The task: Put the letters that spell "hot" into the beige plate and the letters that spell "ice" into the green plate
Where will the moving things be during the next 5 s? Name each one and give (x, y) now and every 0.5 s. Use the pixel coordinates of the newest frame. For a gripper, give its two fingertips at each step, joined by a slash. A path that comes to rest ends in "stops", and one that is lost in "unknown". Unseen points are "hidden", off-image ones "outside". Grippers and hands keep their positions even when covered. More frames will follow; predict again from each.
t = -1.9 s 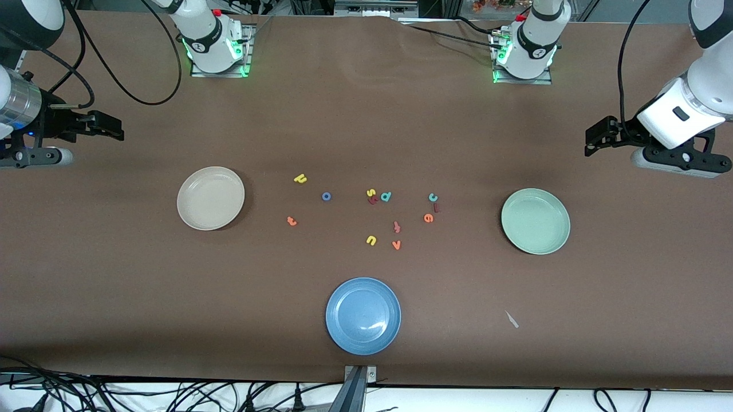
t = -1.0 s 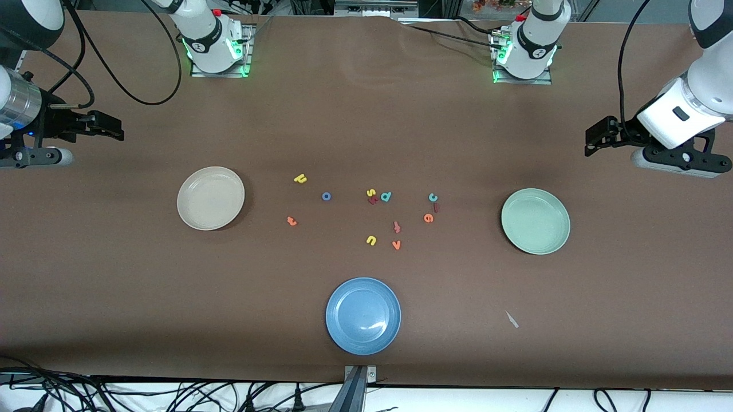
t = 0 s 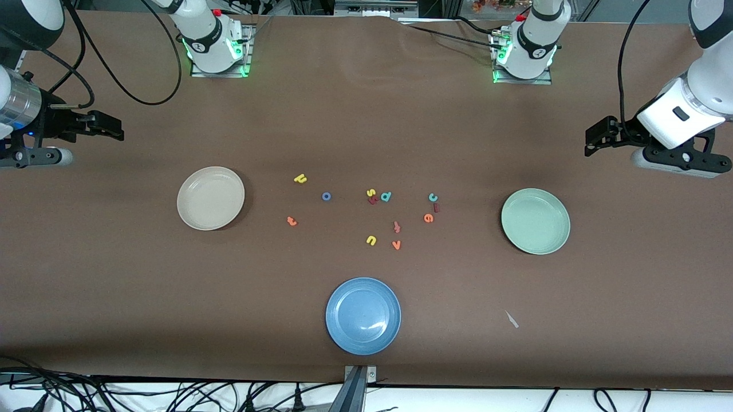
robot's right gripper: (77, 138)/(121, 137) (77, 138)/(121, 137) (100, 140)/(143, 139) (187, 165)/(224, 170) (246, 188)/(280, 193) (278, 190)/(308, 196) (307, 192)/(336, 196) (312, 193)/(338, 196) (318, 195)/(337, 197) stops

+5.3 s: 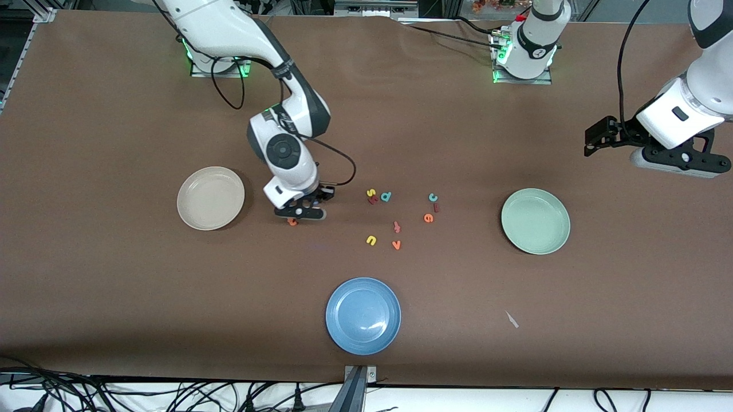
robot's right gripper: (310, 199)/(319, 200) (251, 207)/(260, 206) (207, 201)/(217, 199) (212, 202)/(241, 192) (237, 210)/(266, 197) (265, 217)/(291, 201) (272, 227)/(297, 210) (275, 230)/(299, 213) (280, 228)/(298, 215) (287, 225)/(295, 220) (289, 223)/(293, 219)

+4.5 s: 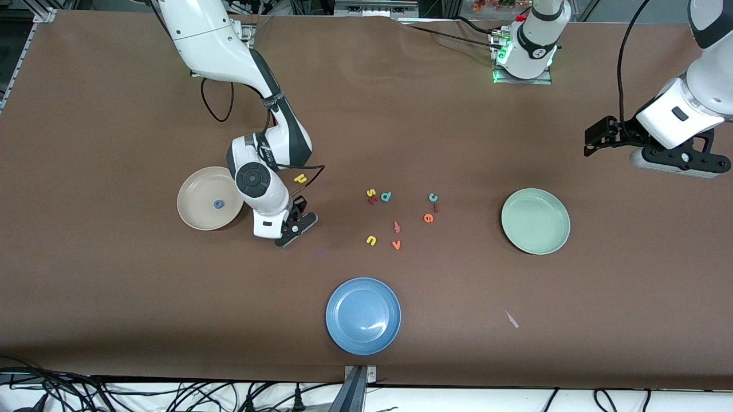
robot's left gripper: (587, 152)/(632, 159) (586, 152)/(630, 159) (585, 152)/(630, 159) (586, 155)/(630, 161) (583, 161)/(627, 167) (511, 195)/(549, 201) (448, 204)/(481, 209) (419, 207)/(449, 214) (418, 201)/(445, 214) (417, 202)/(439, 222) (418, 210)/(439, 230)
robot's right gripper: (287, 225)/(295, 220) (289, 222)/(294, 219) (270, 215)/(275, 211) (226, 210)/(232, 207) (209, 206)/(216, 204) (194, 204)/(222, 197) (218, 191)/(245, 201) (270, 184)/(289, 205) (283, 178)/(297, 201) (291, 175)/(303, 198) (296, 171)/(307, 192)

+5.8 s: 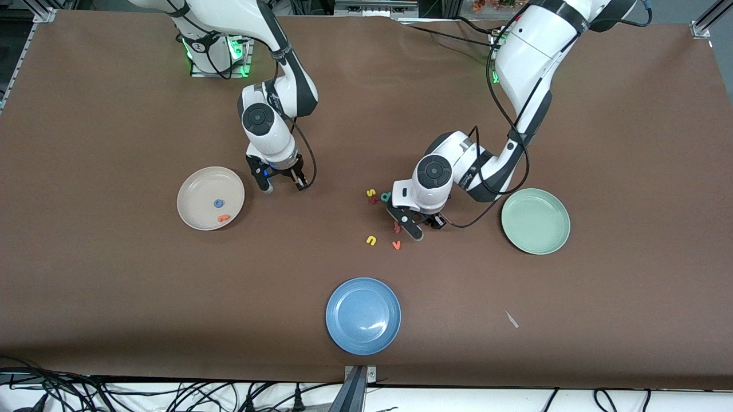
robot's left gripper: (419, 212)/(428, 221) (421, 213)/(426, 218) (435, 207)/(441, 213) (480, 216)/(487, 222) (524, 223)/(531, 228) (543, 220)/(550, 226) (533, 215)/(556, 234) (537, 220)/(564, 241) (483, 217)/(514, 228) (438, 213)/(469, 214) (428, 213)/(455, 210)
robot's right gripper: (300, 179)/(303, 185) (303, 180)/(306, 186) (265, 179)/(272, 182) (228, 187)/(236, 189) (205, 198)/(219, 199) (193, 197)/(225, 201) (176, 186)/(209, 194) (141, 187)/(177, 192) (77, 132)/(121, 137) (59, 106)/(105, 112) (65, 125)/(110, 130)

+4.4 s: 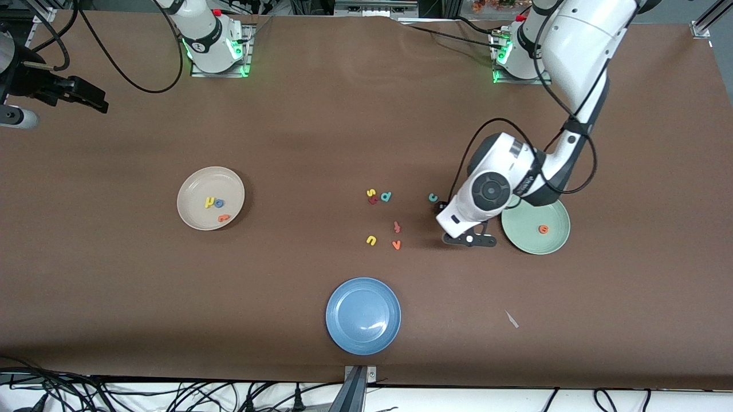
dark red letter i: (435, 207) hidden hidden hidden hidden hidden hidden hidden hidden (526, 222) (526, 222)
robot's left gripper: (446, 212)/(477, 214) (427, 214)/(456, 210) (437, 211)/(448, 210) (436, 210)/(445, 209) (435, 209)/(437, 209) (440, 215)/(442, 215) (490, 219)/(492, 219) (529, 220)/(534, 220) (491, 214)/(518, 212) (432, 194)/(462, 186) (422, 194)/(444, 189)
robot's right gripper: (58, 102)/(105, 109) (64, 122)/(109, 127) (62, 126)/(108, 131) stops

